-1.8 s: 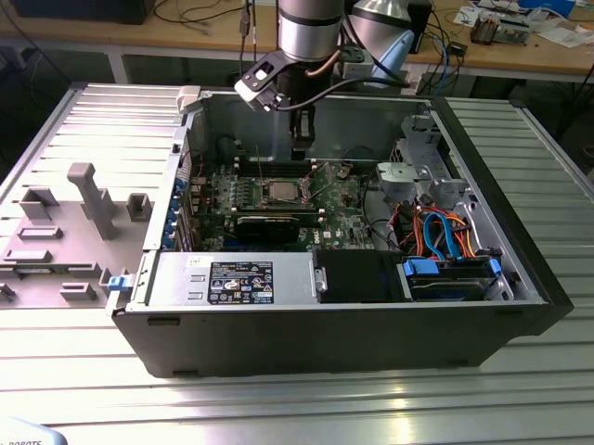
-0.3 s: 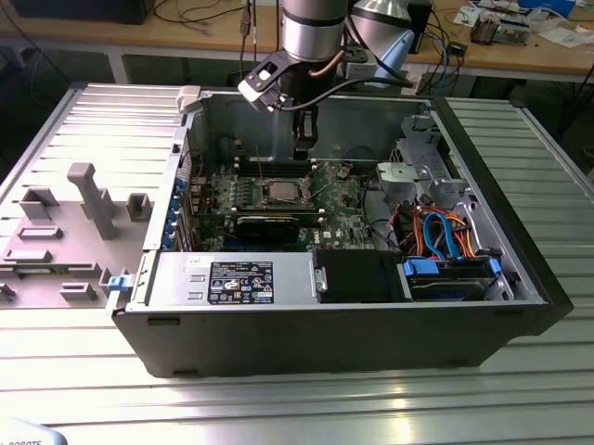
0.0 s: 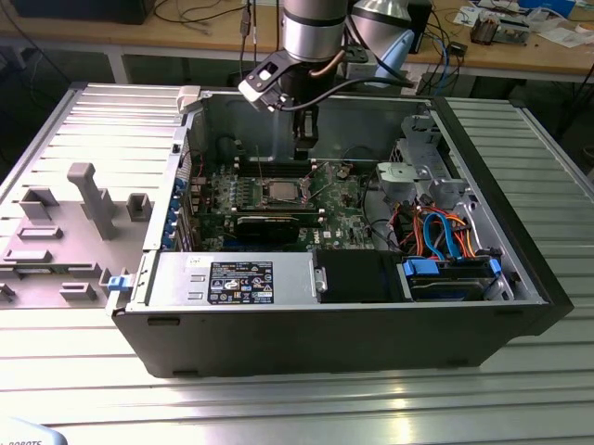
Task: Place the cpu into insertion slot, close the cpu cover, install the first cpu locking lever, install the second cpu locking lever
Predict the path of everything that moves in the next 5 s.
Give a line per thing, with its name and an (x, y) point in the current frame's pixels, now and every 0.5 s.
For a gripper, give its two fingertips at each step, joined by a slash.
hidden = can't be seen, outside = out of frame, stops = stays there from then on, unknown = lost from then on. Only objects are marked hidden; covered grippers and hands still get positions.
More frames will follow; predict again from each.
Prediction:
gripper: (300, 159)/(300, 159) (301, 159)/(301, 159) (301, 159)/(301, 159) (302, 159)/(302, 159) (303, 159)/(303, 159) (307, 159)/(307, 159) (311, 159)/(311, 159) (313, 159)/(313, 159) (317, 159)/(317, 159) (321, 160)/(321, 159) (322, 161)/(322, 161)

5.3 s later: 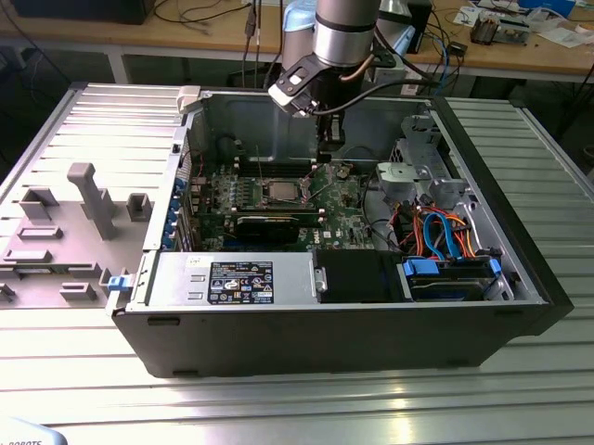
gripper: (323, 161)/(323, 161) (330, 164)/(330, 163) (338, 166)/(338, 166) (342, 169)/(342, 169) (340, 173)/(340, 173) (338, 173)/(338, 172) (338, 173)/(338, 172) (336, 173)/(336, 172) (336, 173)/(336, 172) (334, 172)/(334, 172) (330, 172)/(330, 172)

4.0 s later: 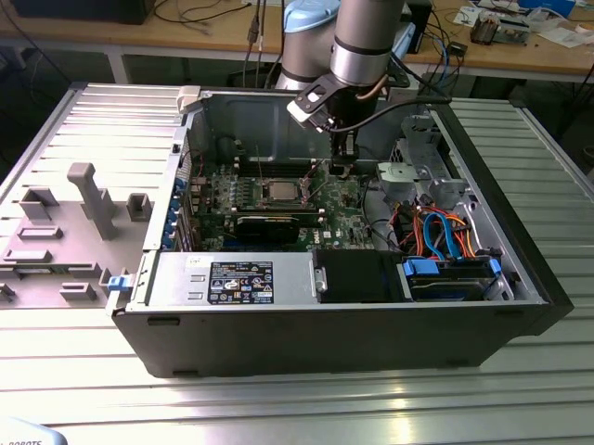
gripper: (336, 173)/(336, 172) (334, 172)/(334, 172) (330, 172)/(330, 172) (329, 172)/(329, 172) (329, 172)/(329, 172) (328, 172)/(328, 172) (327, 172)/(327, 172) stops

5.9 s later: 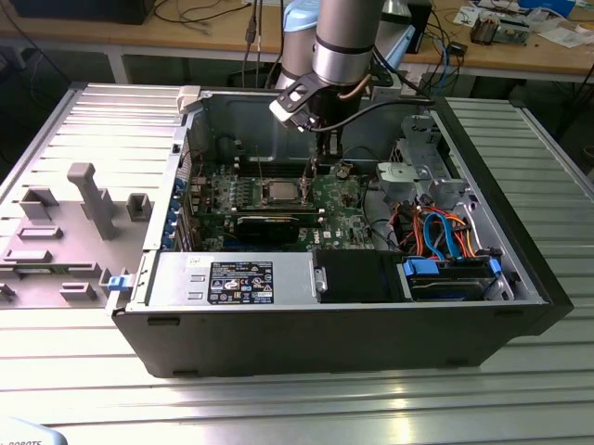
metal CPU socket cover: (307, 177) (307, 177) (306, 177) (305, 177) (304, 177) (284, 188) stops
gripper: (322, 172)/(322, 172) (321, 172)/(321, 172) (319, 172)/(319, 172) (318, 172)/(318, 172) (316, 172)/(316, 172) (314, 172)/(314, 172) (313, 172)/(313, 172) (312, 172)/(312, 172) (300, 174)/(300, 174) (291, 177)/(291, 177) (281, 182)/(281, 181)

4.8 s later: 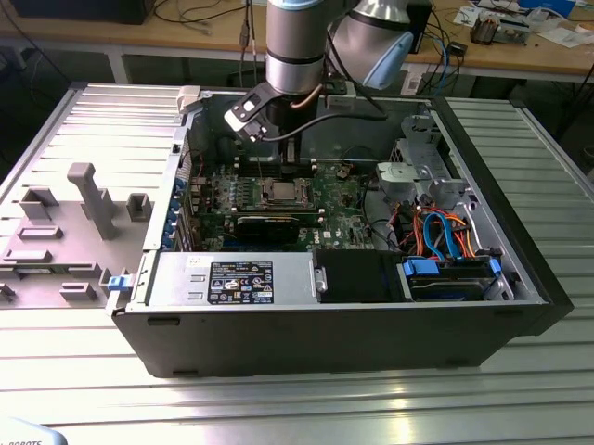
gripper: (285, 180)/(285, 180) (277, 183)/(277, 183) (277, 183)/(277, 183) (276, 184)/(276, 184) (273, 186)/(273, 185) (272, 187)/(272, 187) stops

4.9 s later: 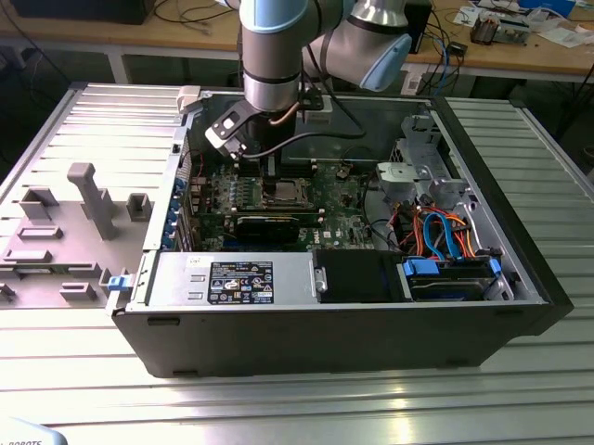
gripper: (270, 190)/(269, 190) (270, 188)/(270, 188) (269, 188)/(269, 188) (268, 190)/(268, 190) (274, 186)/(274, 186) (277, 186)/(277, 186) (278, 186)/(278, 186) (278, 186)/(278, 186) (279, 186)/(279, 186) (285, 187)/(285, 186) (286, 187)/(286, 186)

